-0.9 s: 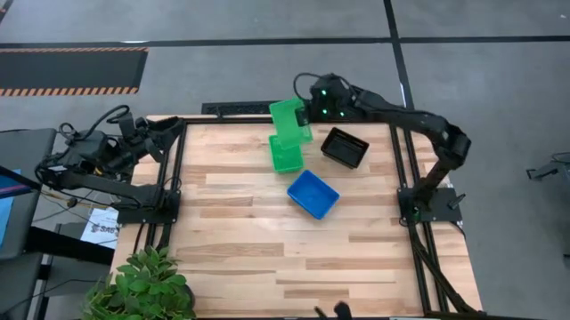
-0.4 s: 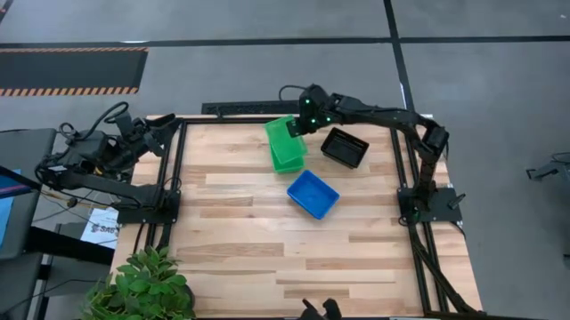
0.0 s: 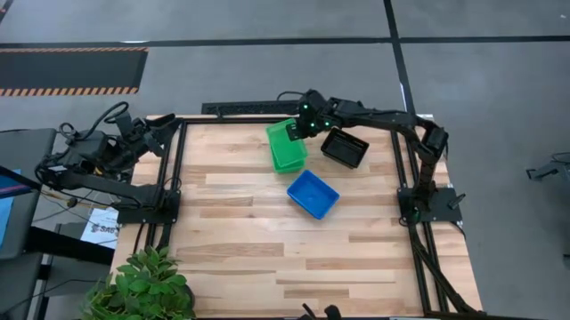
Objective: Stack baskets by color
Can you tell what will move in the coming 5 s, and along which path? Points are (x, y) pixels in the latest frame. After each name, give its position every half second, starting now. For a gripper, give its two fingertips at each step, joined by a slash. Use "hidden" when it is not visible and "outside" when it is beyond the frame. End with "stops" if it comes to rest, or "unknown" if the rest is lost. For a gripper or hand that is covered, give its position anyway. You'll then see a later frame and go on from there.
green plastic basket: (287, 142) (286, 145) (285, 148) (286, 153) stops
robot's left gripper: (176, 115)/(181, 119) (176, 115)/(181, 119) (176, 116)/(181, 120) (176, 116)/(182, 120) (175, 115)/(181, 119) (176, 117)/(183, 124) (163, 125)/(169, 133) (194, 151)/(200, 160) (213, 166)/(219, 176) (215, 170)/(220, 181) (215, 170)/(220, 181)
robot's right gripper: (294, 135)/(295, 135) (294, 137)/(297, 137) (292, 141)/(296, 141) (294, 141)/(298, 140) (290, 131)/(299, 130) (321, 103)/(327, 98) (358, 126)/(361, 118) (372, 161)/(370, 153) (363, 176)/(362, 166) (356, 183)/(356, 174) (356, 184)/(355, 175)

